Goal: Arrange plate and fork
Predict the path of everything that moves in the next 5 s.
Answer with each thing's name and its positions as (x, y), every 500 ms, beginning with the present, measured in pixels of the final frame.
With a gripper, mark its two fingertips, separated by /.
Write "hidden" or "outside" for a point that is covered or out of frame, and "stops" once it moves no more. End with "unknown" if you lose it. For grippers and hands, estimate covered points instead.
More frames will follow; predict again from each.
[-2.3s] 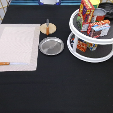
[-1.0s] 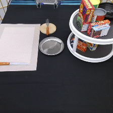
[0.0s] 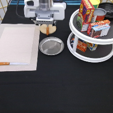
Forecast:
round metal plate: (52, 46) (52, 46) (52, 46) (52, 46) (52, 46) (51, 46) (49, 46) (41, 46) (34, 46) stops
gripper: (39, 25)/(52, 26) (40, 34)/(53, 35) (42, 40)/(55, 40) (45, 44)/(57, 44) (46, 46)/(57, 46) (44, 48)/(56, 47) (39, 47)/(51, 47) (32, 46)/(43, 46) (24, 46)/(36, 47) (18, 46)/(29, 47) (12, 45)/(24, 47)

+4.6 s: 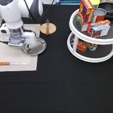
round metal plate: (34, 46) (34, 46) (27, 46) (22, 46) (17, 46) (14, 46) stops
gripper: (17, 46)/(28, 48) (11, 45)/(23, 47) (5, 43)/(16, 46) outside/(10, 46) outside/(4, 46) outside/(5, 46) (0, 41)/(14, 44) (11, 34)/(25, 36) (22, 29)/(36, 29) (31, 23)/(45, 23) (38, 23)/(49, 22)

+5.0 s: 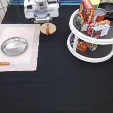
wooden-handled fork: (47, 27) (47, 27) (47, 27) (47, 27) (47, 27) (47, 28) (47, 27) (45, 25) (40, 20) (40, 20) (39, 21)
gripper: (38, 23)/(49, 22) (41, 24)/(52, 23) (41, 26)/(52, 25) (42, 29)/(52, 28) (42, 29)/(52, 28) (43, 30)/(50, 30) (46, 30)/(48, 30) (44, 27)/(46, 27) (37, 23)/(39, 23) (37, 23)/(38, 23) (36, 22)/(38, 23)

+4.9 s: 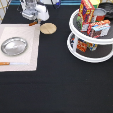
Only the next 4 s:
wooden-handled fork: (40, 21) (34, 21) (29, 21) (25, 24) (22, 26) (21, 28) (21, 29) stops
gripper: (37, 23)/(38, 23) (33, 22)/(33, 23) (26, 21)/(26, 22) (22, 24)/(23, 25) (19, 26)/(19, 27) (18, 28)/(18, 30) (19, 30)/(19, 31) (18, 28)/(18, 30) (18, 22)/(17, 29)

